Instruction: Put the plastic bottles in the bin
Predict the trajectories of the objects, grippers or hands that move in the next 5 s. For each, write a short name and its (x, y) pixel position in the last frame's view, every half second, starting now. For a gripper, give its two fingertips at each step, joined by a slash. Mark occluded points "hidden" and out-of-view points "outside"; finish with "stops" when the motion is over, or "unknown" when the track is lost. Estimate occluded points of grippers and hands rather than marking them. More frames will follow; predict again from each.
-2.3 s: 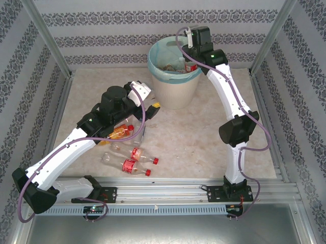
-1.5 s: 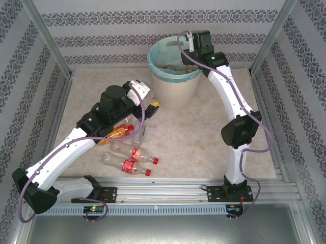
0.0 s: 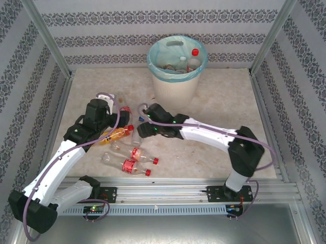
clear bottle with blue cap: (139, 132) (141, 132) (142, 125) (141, 110) hidden hidden hidden hidden (177, 64) stops
robot's left gripper: (107, 110)/(126, 113) (103, 111)/(122, 113) (103, 109)/(122, 111) (104, 103)/(123, 105) (105, 92)/(124, 96) (107, 96)/(126, 99) (107, 97)/(126, 100) (107, 97)/(126, 100) (111, 98)/(130, 105) (105, 104)/(123, 104) (97, 113)/(108, 104)
robot's right gripper: (141, 130)/(153, 125) (133, 128)/(146, 125) (140, 129)/(150, 128) (135, 109)/(144, 107) (152, 40)/(162, 38) (159, 51)/(168, 48) (166, 50)/(180, 45) (160, 47)/(174, 42) (147, 92)/(159, 82) (135, 108)/(147, 104) (119, 107)/(131, 104)

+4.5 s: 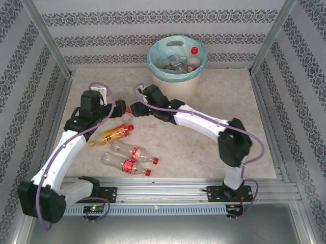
red-capped cola bottle: (125, 110) (125, 110) (125, 110) (125, 110) (129, 104) (142, 76) (156, 47) (165, 36) (168, 51) (170, 57) (170, 57)
robot's left gripper: (105, 104)/(122, 103) (97, 113)/(108, 104) (99, 112)/(110, 103) (99, 112)/(109, 103) (99, 111)/(109, 103) (92, 97)/(103, 90) (114, 84)/(127, 83) (116, 91)/(129, 90) (116, 90)/(129, 89) (116, 91)/(129, 90) (111, 94)/(125, 93)
robot's right gripper: (134, 108)/(147, 104) (119, 107)/(131, 104) (120, 110)/(131, 107) (120, 110)/(131, 107) (122, 108)/(130, 105) (117, 68)/(126, 64) (145, 40)/(155, 36) (161, 41)/(170, 37) (162, 44)/(177, 39) (165, 39)/(174, 37) (142, 58)/(154, 51)

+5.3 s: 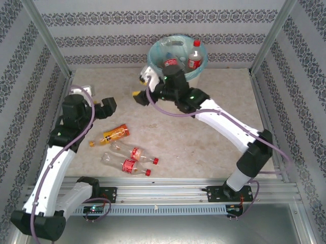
cola bottle with red and yellow label: (133, 152) (133, 152) (133, 152) (134, 152) (138, 148) (145, 141) (150, 105) (164, 55) (176, 39) (179, 47) (180, 52)
robot's left gripper: (98, 102)/(113, 100) (91, 113)/(110, 110) (89, 115)/(109, 113) (86, 114)/(106, 111) (86, 114)/(106, 111) (89, 105)/(109, 104) (105, 85)/(123, 86) (124, 67)/(141, 70) (131, 74)/(147, 77) stops
robot's right gripper: (133, 94)/(141, 83) (126, 141)/(132, 132) (125, 152)/(132, 142) (125, 152)/(133, 143) (129, 153)/(135, 144) (137, 142)/(142, 134) (142, 114)/(149, 107) (157, 43)/(167, 38) (168, 36)/(178, 33) (170, 38)/(187, 35) (175, 37)/(186, 35)

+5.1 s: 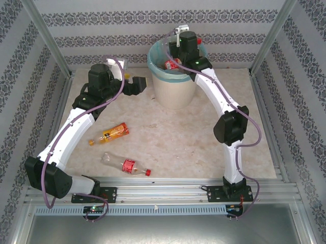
red-capped cola bottle: (125, 164) (125, 164) (125, 164) (125, 164) (125, 164) (125, 164) (125, 164) (124, 166) (130, 161) (150, 121) (165, 62)
robot's left gripper: (130, 76)/(145, 79) (129, 76)/(145, 79) (129, 76)/(145, 79) (127, 75)/(143, 79) (110, 104)/(128, 105) (96, 124)/(115, 123) (82, 124)/(104, 121) (66, 118)/(90, 115) (64, 112)/(89, 109) (82, 94)/(106, 95) (128, 79)/(145, 86)
robot's right gripper: (174, 43)/(184, 41) (178, 55)/(186, 54) (177, 56)/(185, 55) (173, 44)/(187, 41) (139, 104)/(149, 93) (128, 159)/(134, 146) (120, 169)/(126, 155) (119, 168)/(124, 154) (125, 163)/(130, 154) (140, 120)/(147, 112) (160, 40)/(171, 35)

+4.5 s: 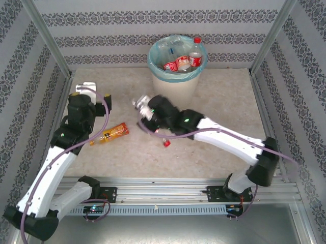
red-capped cola bottle: (150, 121) (165, 62) (170, 38) (169, 48) (170, 56) (166, 62) stops
robot's left gripper: (81, 94)/(105, 95) (127, 79)/(144, 86) (140, 76)/(154, 85) (140, 80)/(154, 88) (139, 79)/(153, 88) (136, 79)/(152, 87) (117, 77)/(136, 81) (114, 77)/(133, 79) stops
robot's right gripper: (140, 122)/(147, 113) (160, 41)/(171, 35) (164, 38)/(174, 33) (162, 47)/(171, 41) (160, 50)/(176, 40) (155, 26)/(167, 19) (143, 47)/(153, 40) (149, 47)/(156, 41) (156, 51)/(162, 47) (162, 57)/(167, 53) (163, 59)/(172, 54)

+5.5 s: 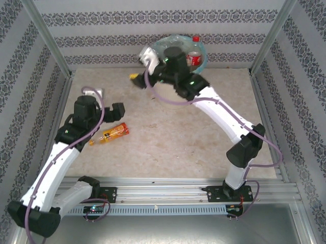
orange drink bottle: (111, 134) (111, 134) (110, 136) (110, 137) (111, 136) (115, 126) (131, 87) (162, 47) (174, 54) (176, 59) hidden
robot's left gripper: (103, 106)/(121, 105) (85, 129)/(103, 122) (81, 129)/(99, 121) (77, 131)/(96, 123) (77, 130)/(97, 124) (75, 126)/(97, 120) (71, 97)/(95, 94) (128, 81)/(146, 87) (131, 83)/(150, 89) (130, 88)/(149, 94) (120, 85)/(140, 91)
robot's right gripper: (131, 75)/(141, 62) (114, 132)/(116, 119) (112, 137)/(112, 125) (115, 141)/(115, 129) (118, 139)/(117, 128) (122, 133)/(123, 125) (134, 95)/(139, 87) (170, 48)/(178, 44) (176, 58)/(189, 54) (176, 41)/(189, 37) (138, 53)/(148, 45)

